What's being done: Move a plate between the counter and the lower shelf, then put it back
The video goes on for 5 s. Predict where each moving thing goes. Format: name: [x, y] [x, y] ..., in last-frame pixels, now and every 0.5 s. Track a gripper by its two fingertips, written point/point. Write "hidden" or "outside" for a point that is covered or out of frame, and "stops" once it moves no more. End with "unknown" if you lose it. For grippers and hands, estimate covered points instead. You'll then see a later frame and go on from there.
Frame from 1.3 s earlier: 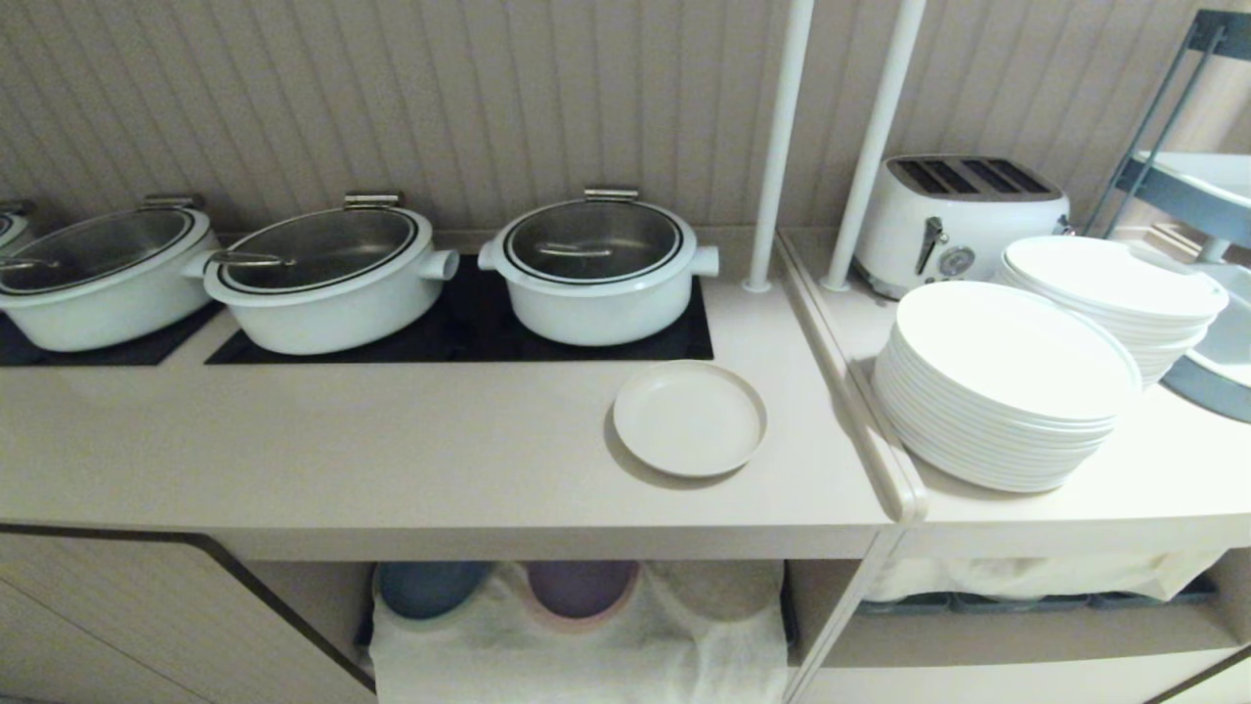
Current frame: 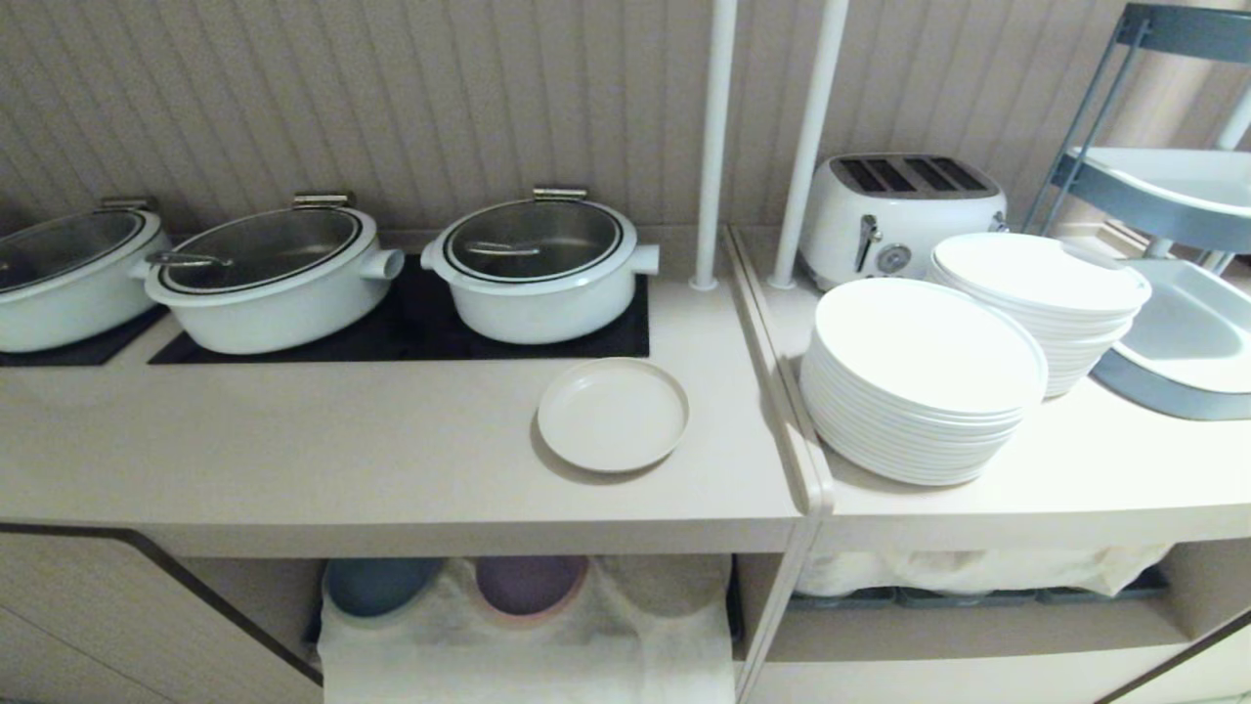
small beige plate: [612, 417] [598, 417] [584, 417] stops
robot's left gripper: outside outside outside outside outside [104, 648]/[108, 649] [220, 519]/[223, 520] [333, 466]/[336, 466] [434, 430]/[437, 430] [468, 440]/[471, 440] [492, 430]/[495, 430]

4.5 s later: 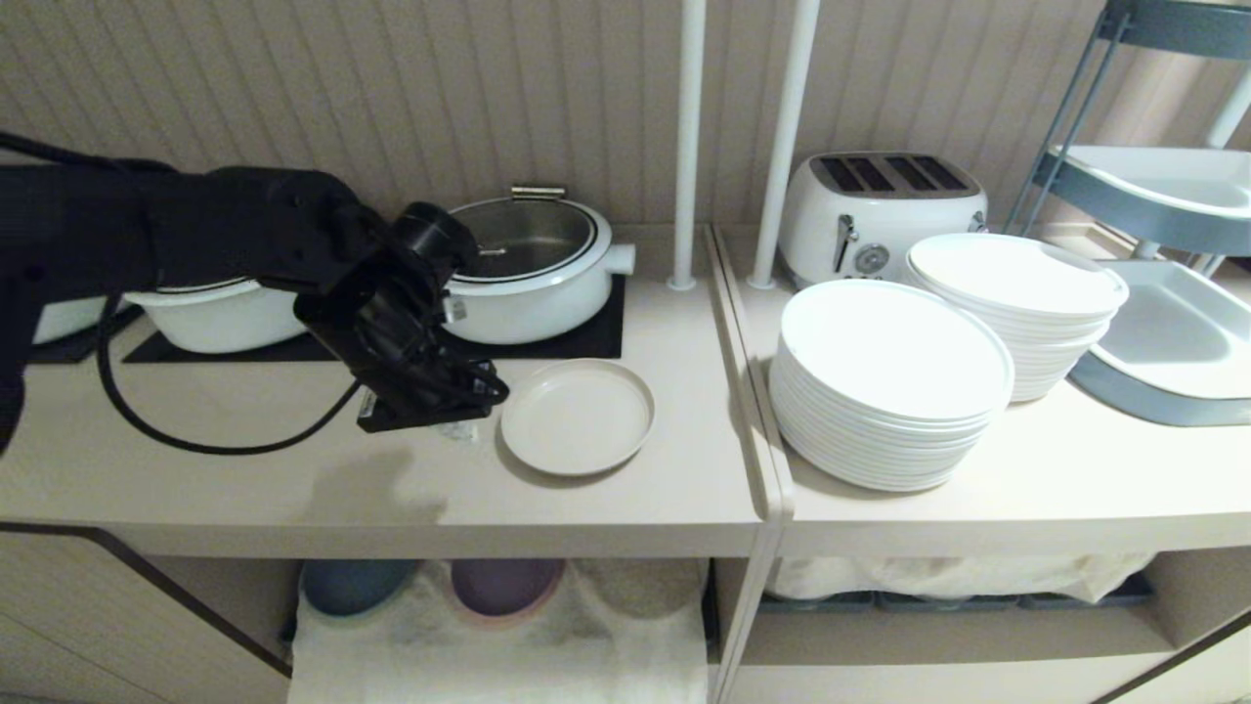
robot's left gripper: [467, 440]/[469, 440] [491, 430]/[494, 430] [484, 436]/[513, 431] [467, 439]/[532, 428] [445, 439]/[523, 432] [457, 440]/[536, 433] [465, 438]/[544, 430] [466, 442]/[544, 434] [495, 440]/[515, 438] [503, 439]/[506, 438] [495, 442]/[498, 442]

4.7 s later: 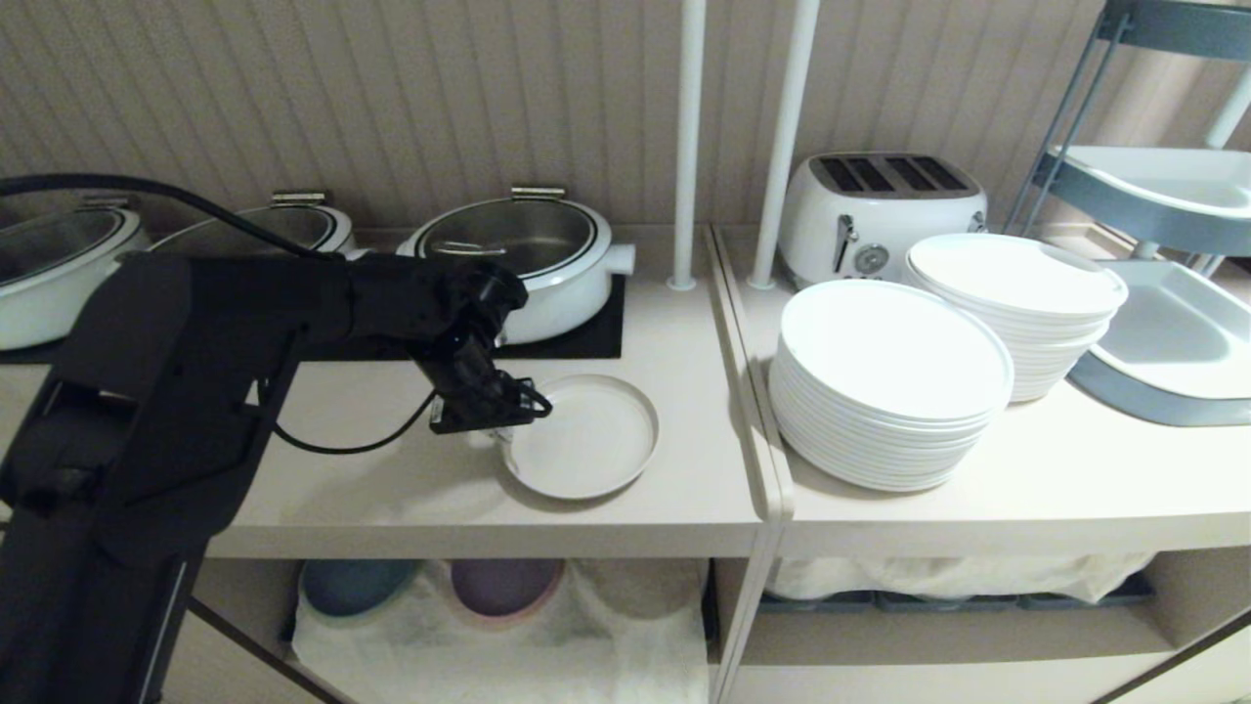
small beige plate: [579, 436] [571, 440] [569, 439] [571, 434] [556, 446] [528, 486] [480, 555] [431, 625] [427, 653] [426, 664] [424, 677]
robot's left gripper: [501, 438]/[504, 438] [489, 443]/[492, 442] [485, 438]/[488, 437] [486, 439]/[489, 438] [464, 453]/[468, 451] [422, 491]/[426, 489] [360, 561]/[365, 559] [291, 648]/[297, 646] [288, 685]/[293, 683] [284, 702]/[290, 700] outside

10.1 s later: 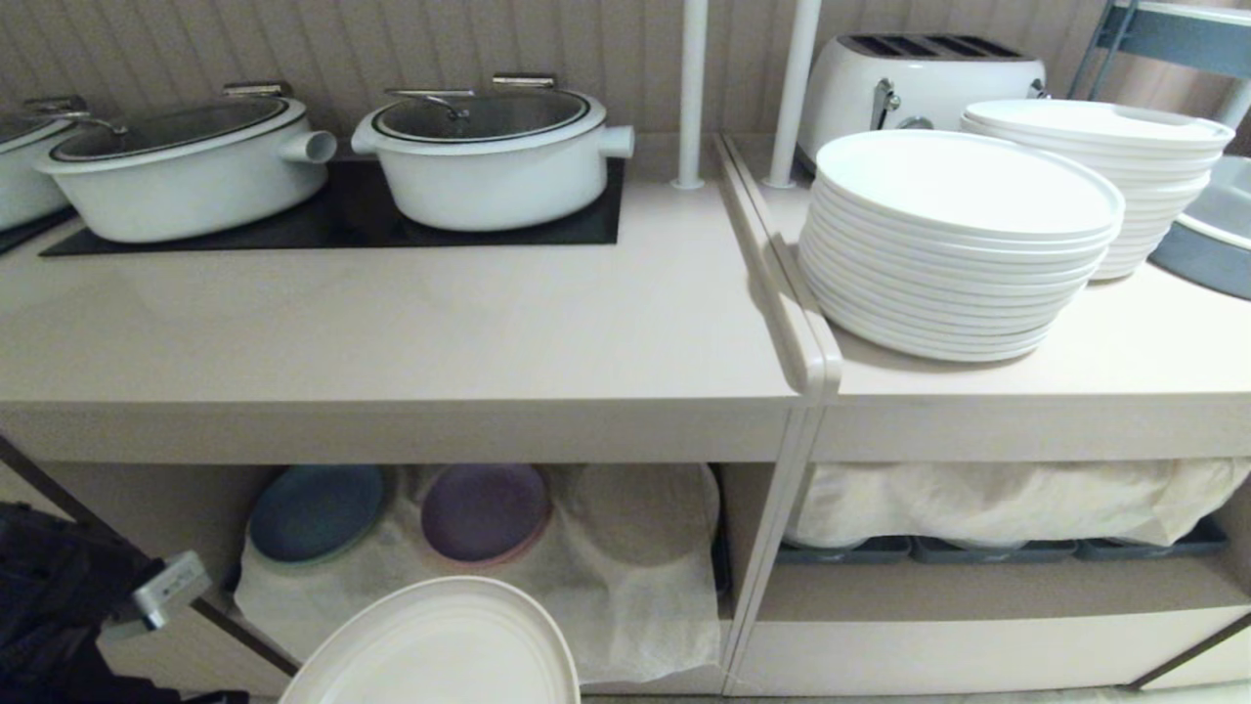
small beige plate: [426, 700] [426, 702] [426, 702] [426, 702] [426, 702] [442, 681] [458, 659] [475, 636] [511, 582] [538, 539] [555, 508]
robot's left gripper: outside outside outside outside outside outside outside [356, 674]/[360, 672] [408, 598]/[412, 596] [440, 557]/[444, 555] [471, 531]/[475, 529]

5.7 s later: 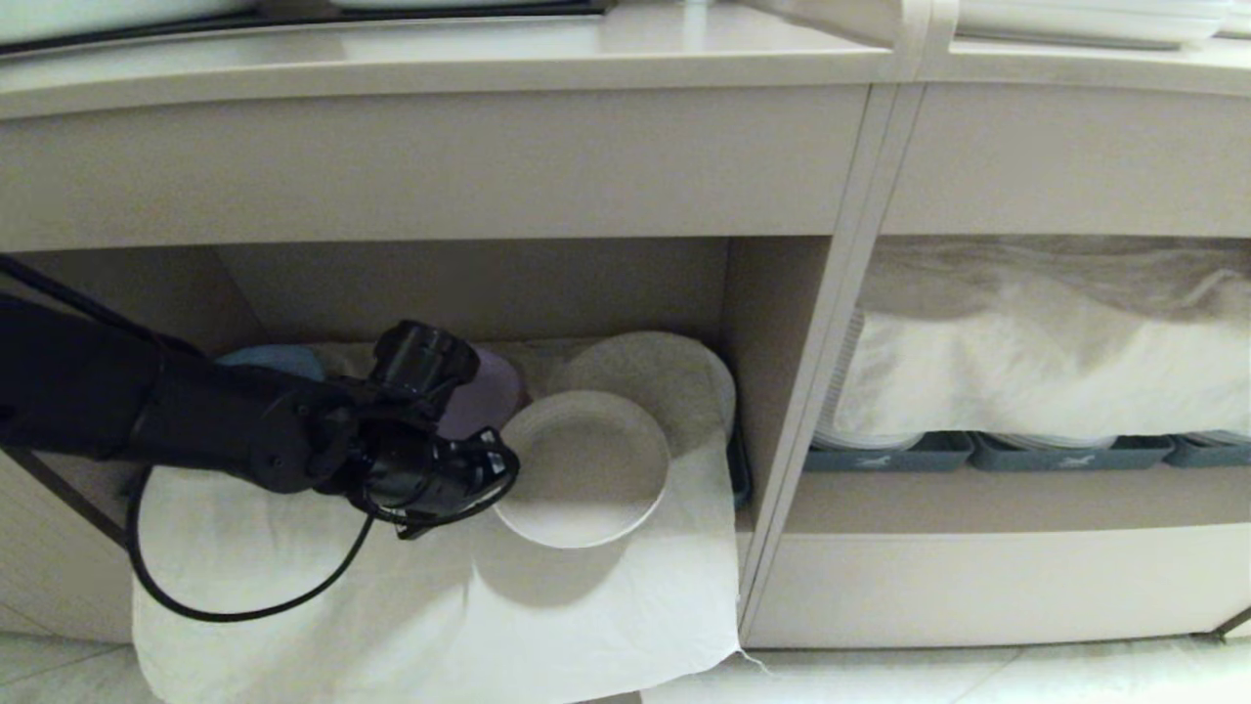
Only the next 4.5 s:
small beige plate: [579, 467] [593, 443] [605, 426] [613, 421] [621, 415] [630, 402] stops
robot's left gripper: [495, 497]/[499, 495] [506, 474]/[509, 472] [528, 456]/[531, 454] [537, 455]/[540, 453] [545, 448]/[547, 446] [553, 433]/[556, 432] stops

